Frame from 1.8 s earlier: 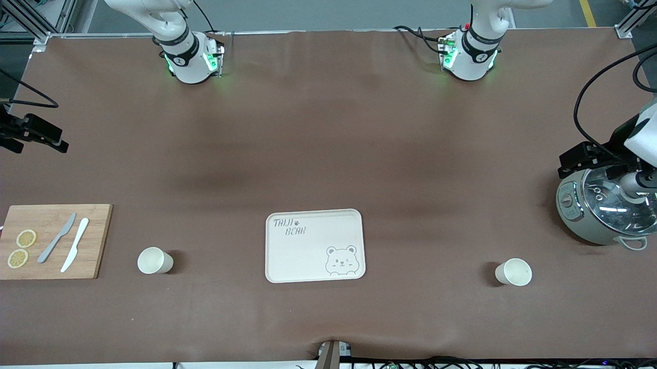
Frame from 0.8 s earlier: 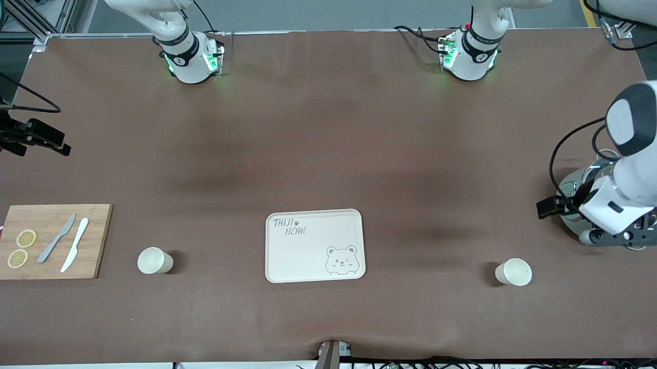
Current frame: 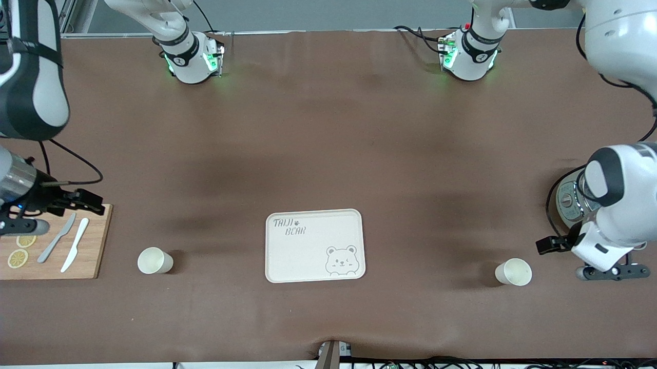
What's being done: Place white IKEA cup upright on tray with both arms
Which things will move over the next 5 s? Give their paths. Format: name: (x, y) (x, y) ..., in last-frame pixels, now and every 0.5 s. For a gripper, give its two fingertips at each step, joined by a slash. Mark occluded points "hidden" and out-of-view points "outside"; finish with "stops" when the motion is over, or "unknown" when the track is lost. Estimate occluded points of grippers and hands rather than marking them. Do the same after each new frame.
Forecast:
white cup: (513, 273) (513, 273) (513, 273) (513, 273) (516, 273) (515, 272) (495, 269) (463, 269) (431, 265) (401, 257) (370, 250)
robot's left gripper: (541, 252)/(575, 250) (527, 266)/(559, 264) (518, 271)/(548, 269) (515, 273)/(535, 271) (524, 274)/(525, 274) (524, 270)/(526, 270) (503, 270)/(505, 269) (469, 269)/(470, 268) (436, 261)/(437, 261) (404, 251)/(405, 250) (373, 244)/(375, 243)
robot's right gripper: (66, 214)/(103, 213) (94, 234)/(128, 230) (115, 247)/(146, 242) (127, 255)/(156, 247) (124, 260)/(153, 251) (120, 270)/(148, 262) (124, 270)/(152, 262) (127, 269)/(155, 261) (130, 269)/(157, 261) (135, 269)/(162, 261) (142, 268)/(159, 263)

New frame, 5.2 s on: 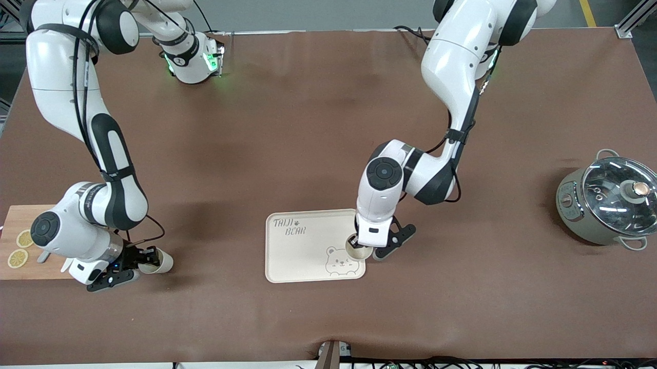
white cup: (155, 261) (158, 260) (160, 259) (165, 258) (223, 255) (267, 251) (284, 250) (291, 249) stops
white cup: (358, 247) (354, 244) (349, 241) stops
robot's left gripper: (365, 244)/(366, 243) (353, 238)/(355, 237) (350, 236)/(354, 233) (342, 245)/(363, 231) (371, 255)/(397, 237) (419, 247)/(449, 230) (472, 230)/(507, 219) (512, 219)/(551, 213) (538, 212)/(579, 209) (541, 211)/(581, 208) (558, 204)/(599, 201)
robot's right gripper: (145, 267)/(158, 263) (152, 265)/(153, 264) (153, 265)/(154, 264) (159, 262)/(160, 262) (221, 253)/(222, 254) (268, 250)/(269, 250) (277, 252)/(278, 253) (286, 250)/(287, 250) (287, 249)/(288, 249) (283, 249)/(292, 250) (270, 248)/(297, 252)

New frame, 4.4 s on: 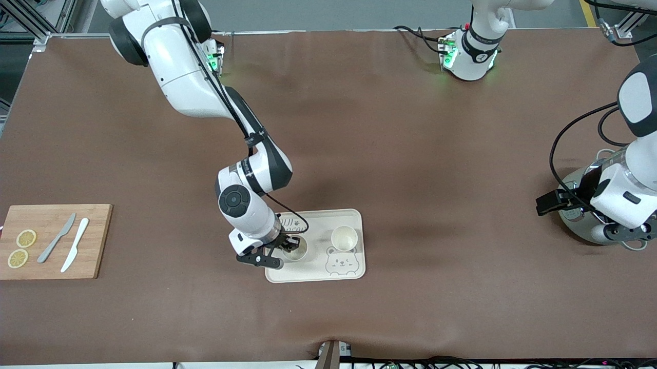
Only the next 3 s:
robot's left gripper: (540, 212)/(580, 208) (556, 205)/(597, 202) (561, 200)/(603, 198) stops
robot's right gripper: (285, 249)/(290, 249) (272, 249)/(297, 253) (261, 231)/(291, 235) (192, 162)/(230, 167) (82, 132)/(123, 136) (29, 134)/(72, 138) (30, 135)/(72, 138)

